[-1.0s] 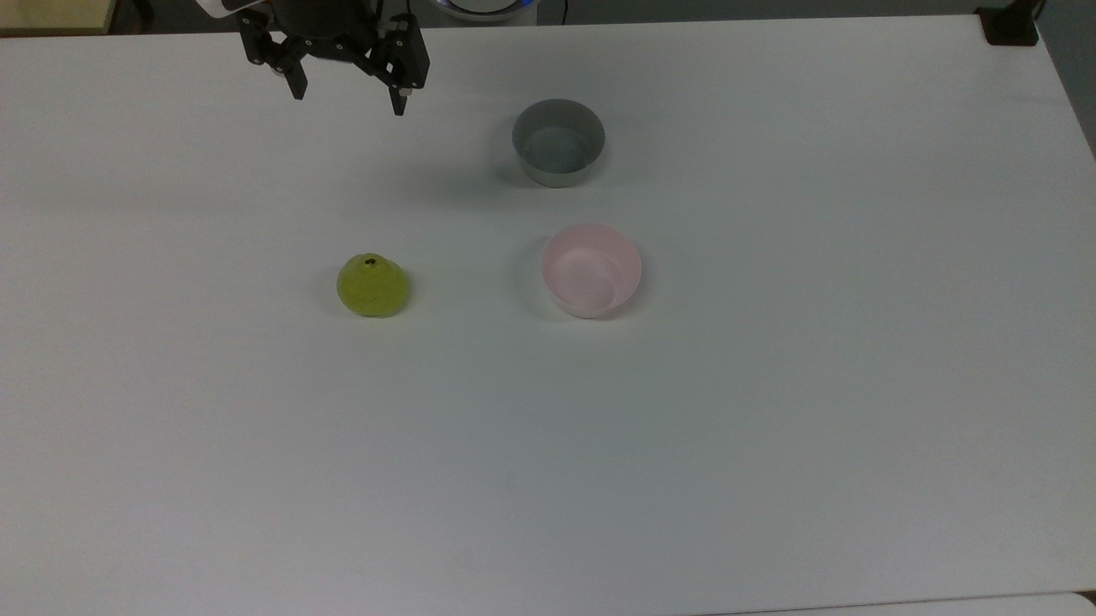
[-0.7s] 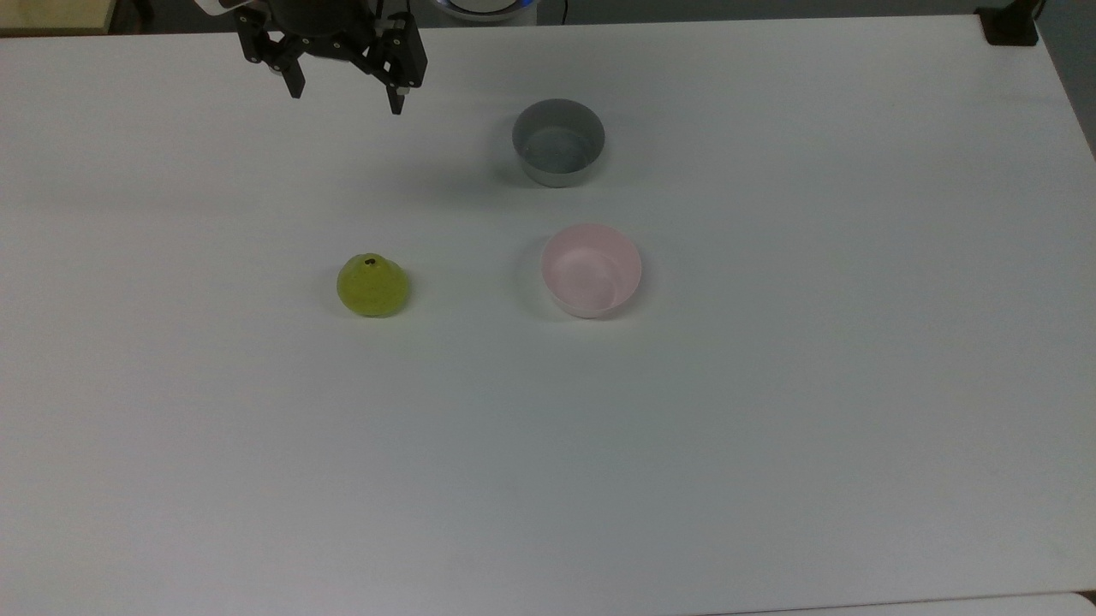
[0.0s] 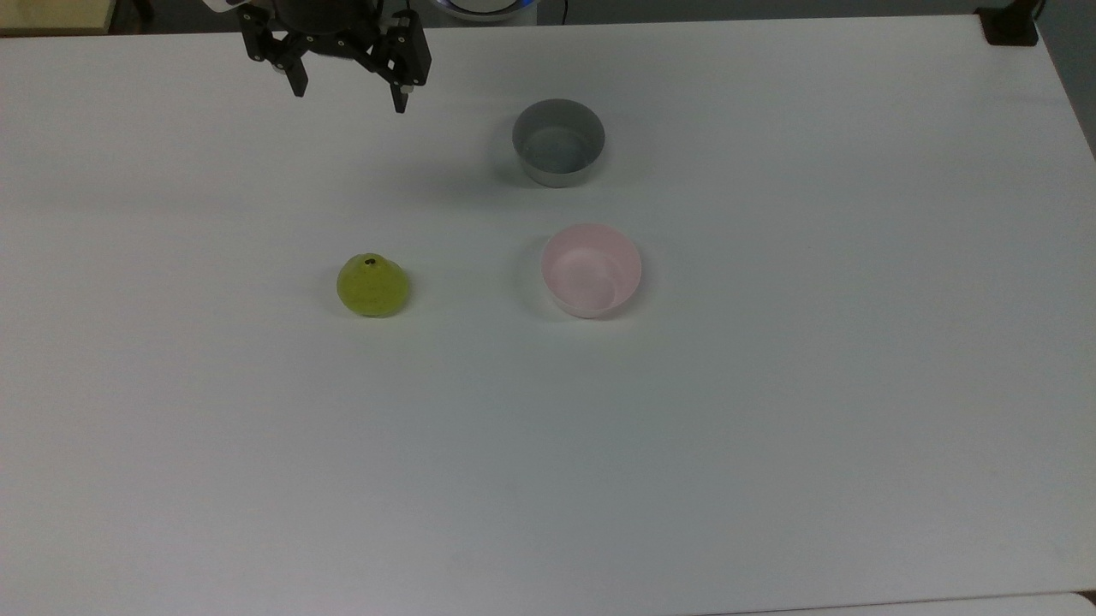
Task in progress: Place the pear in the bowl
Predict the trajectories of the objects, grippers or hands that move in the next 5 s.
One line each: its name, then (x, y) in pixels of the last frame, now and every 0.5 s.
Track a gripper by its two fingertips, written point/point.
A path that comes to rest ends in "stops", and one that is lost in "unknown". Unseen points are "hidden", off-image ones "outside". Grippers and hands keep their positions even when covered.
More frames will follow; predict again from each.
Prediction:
green pear: (373, 286) (373, 286) (373, 286) (373, 286) (373, 286) (373, 286) (373, 286) (371, 275) (353, 228) (374, 202) (497, 214)
gripper: (307, 89)/(397, 104) (319, 95)/(410, 107) (324, 142)/(413, 146) (330, 222)/(413, 224) (335, 265)/(413, 260) (332, 283)/(407, 270) (339, 288)/(400, 275) (339, 285)/(400, 272) (302, 213)/(372, 202) (332, 205)/(402, 192) (479, 223)/(544, 202)

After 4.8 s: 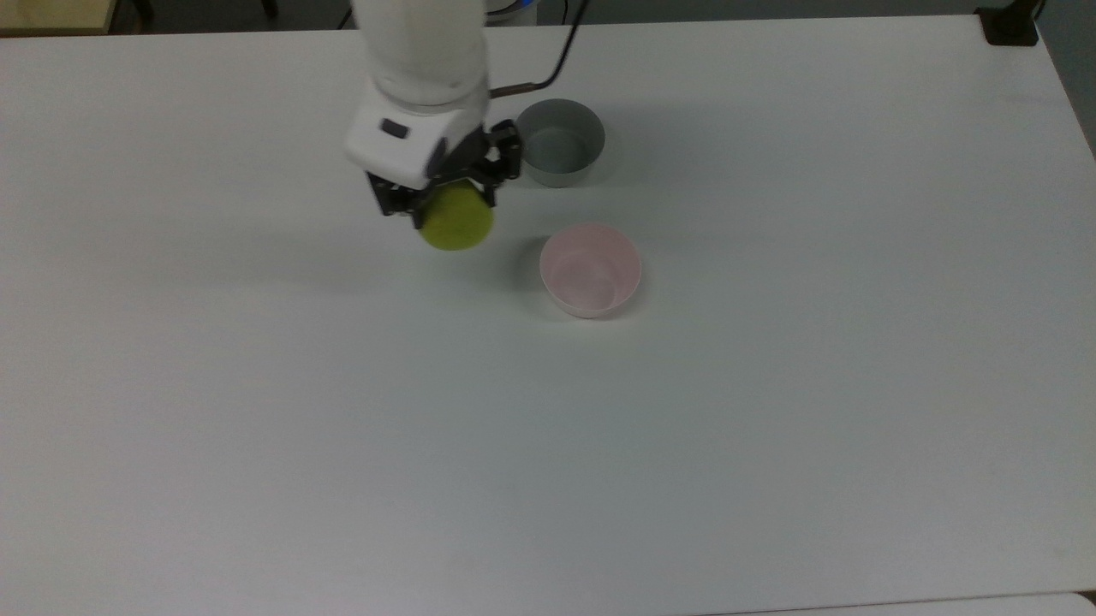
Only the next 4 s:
green pear: (454, 214) (563, 215) (599, 238) (601, 264) (598, 274) stops
gripper: (417, 219)/(484, 201) (548, 221)/(609, 197) (569, 239)/(626, 214) (577, 276)/(630, 252) (575, 281)/(632, 255) (572, 279)/(637, 250) (549, 210)/(628, 184) (422, 140)/(516, 130) (279, 107)/(372, 112)

